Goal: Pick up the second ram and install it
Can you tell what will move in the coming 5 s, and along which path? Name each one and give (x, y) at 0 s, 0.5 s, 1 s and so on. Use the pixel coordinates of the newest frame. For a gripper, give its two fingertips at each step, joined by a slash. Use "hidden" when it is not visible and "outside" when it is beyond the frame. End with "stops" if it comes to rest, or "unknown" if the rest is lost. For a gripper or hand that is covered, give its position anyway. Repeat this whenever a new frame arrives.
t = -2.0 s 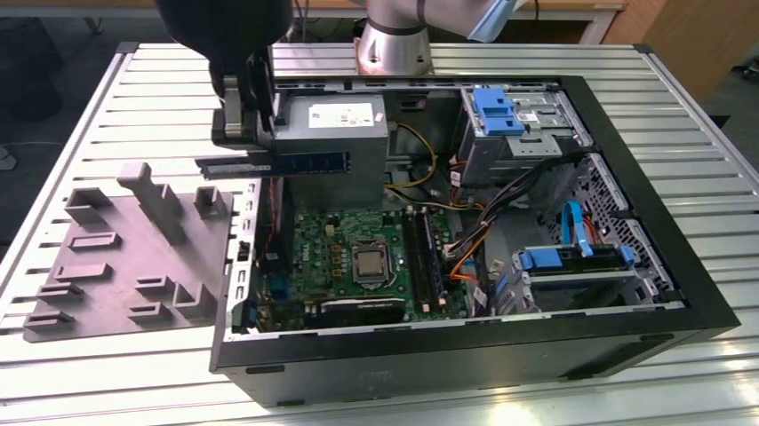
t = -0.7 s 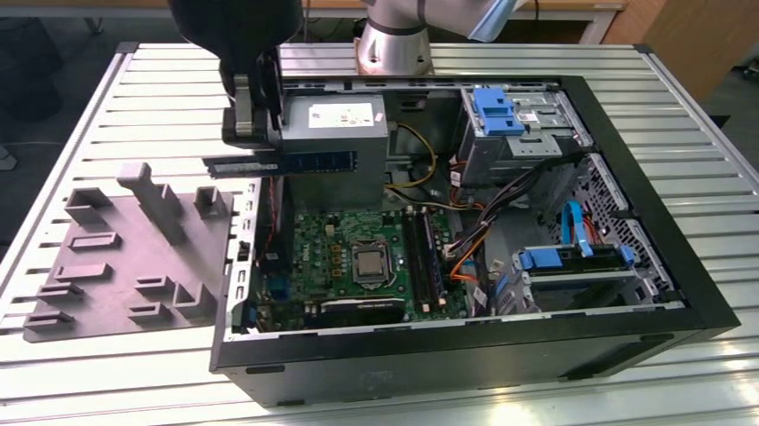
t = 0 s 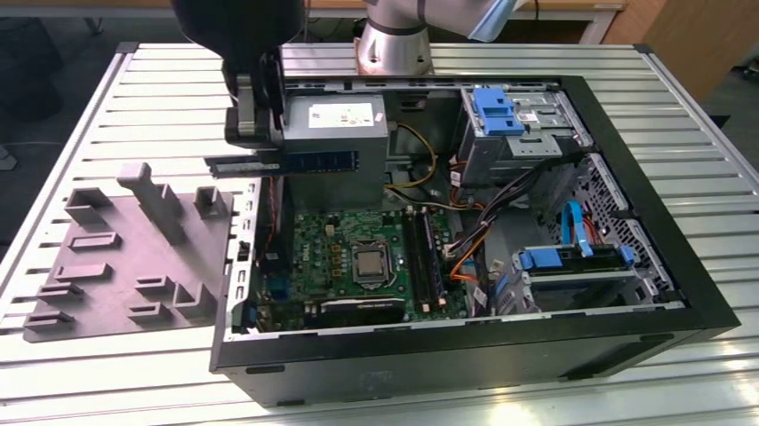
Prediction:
blue RAM stick: (282, 164) (284, 164) (289, 163) (296, 163) (302, 163) (308, 164) (313, 164) (318, 165) (323, 165) (328, 166) (333, 166)
gripper: (274, 165)/(274, 166) (276, 165)/(275, 166) (280, 165)/(280, 166) (290, 164)/(290, 166) (296, 165)/(296, 166) (302, 165)/(302, 166) (306, 166)/(306, 167) (311, 166)/(311, 167) (315, 167)/(315, 168) (321, 167)/(321, 168) (326, 167)/(326, 168)

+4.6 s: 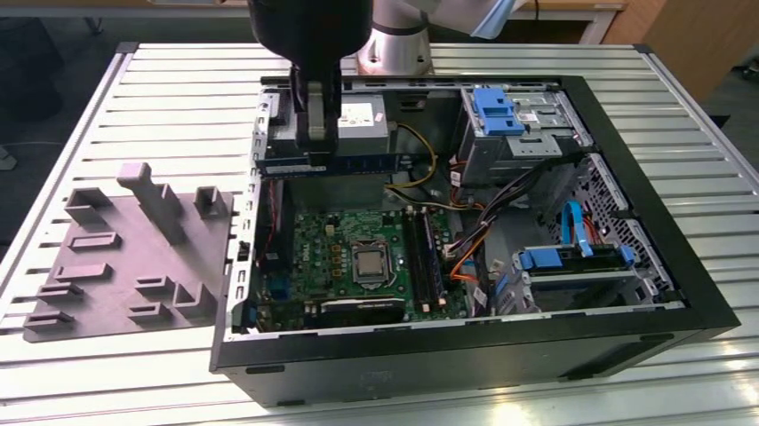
blue RAM stick: (328, 166) (334, 167) (338, 167) (342, 167) (345, 168) (346, 168) (349, 168) (355, 168) (359, 168) (362, 169) (366, 170)
gripper: (322, 167)/(322, 168) (327, 167)/(327, 168) (332, 167)/(332, 168) (337, 168)/(337, 169) (339, 169)/(339, 170) (340, 169)/(340, 170) (345, 169)/(345, 170) (352, 169)/(352, 170) (355, 169)/(356, 170) (358, 170)/(358, 171) (361, 170)/(362, 171)

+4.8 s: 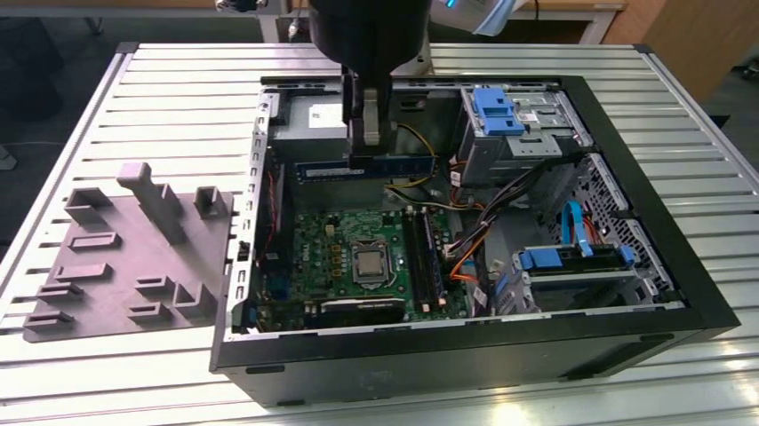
blue RAM stick: (364, 169) (368, 170) (371, 171) (373, 172) (376, 173) (378, 175) (380, 176) (381, 179) stops
gripper: (360, 170)/(360, 171) (364, 171)/(364, 172) (366, 172)/(366, 173) (368, 173)/(368, 174) (370, 174)/(370, 175) (372, 175)/(372, 176) (375, 178)/(375, 179) (377, 180)/(377, 181) stops

